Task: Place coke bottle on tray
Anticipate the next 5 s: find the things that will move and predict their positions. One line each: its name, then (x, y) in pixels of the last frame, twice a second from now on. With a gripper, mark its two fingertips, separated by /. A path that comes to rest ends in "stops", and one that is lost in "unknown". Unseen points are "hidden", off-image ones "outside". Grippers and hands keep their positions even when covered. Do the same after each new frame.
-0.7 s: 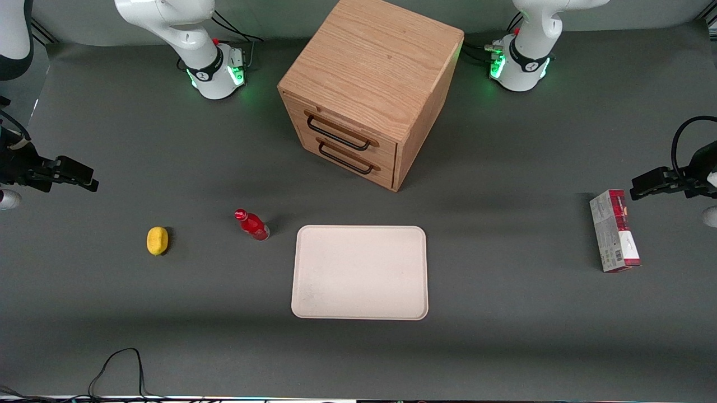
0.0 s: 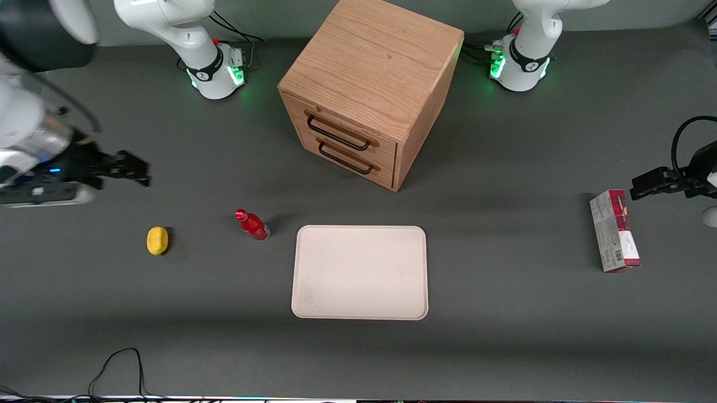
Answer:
red coke bottle: (253, 225) (253, 225) (253, 225) (253, 225) (253, 225) (253, 225) (253, 225) (237, 220) (216, 204) (231, 208) (281, 236)
left gripper: (147, 167)/(150, 182) (185, 176)/(187, 191) (223, 186)/(224, 199) (255, 196)/(254, 208) (262, 205)/(257, 218) (258, 210)/(254, 221) (254, 212)/(251, 222) (236, 205)/(232, 216) (212, 186)/(208, 198) (229, 189)/(225, 201) (287, 217)/(283, 229)

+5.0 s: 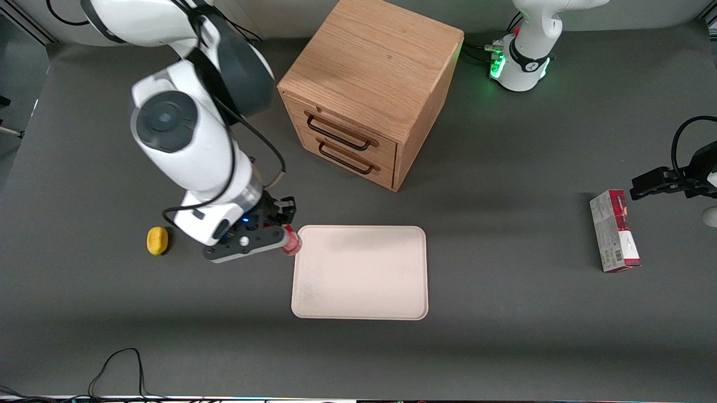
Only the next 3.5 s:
red coke bottle: (283, 237) (291, 253) (300, 269) (306, 281) stops
left gripper: (290, 218)/(286, 231) (300, 238)/(296, 250) (309, 258)/(306, 269) (312, 264)/(309, 276) (289, 221)/(285, 236) (210, 194)/(210, 210) (137, 179)/(141, 195) (117, 174)/(121, 189)

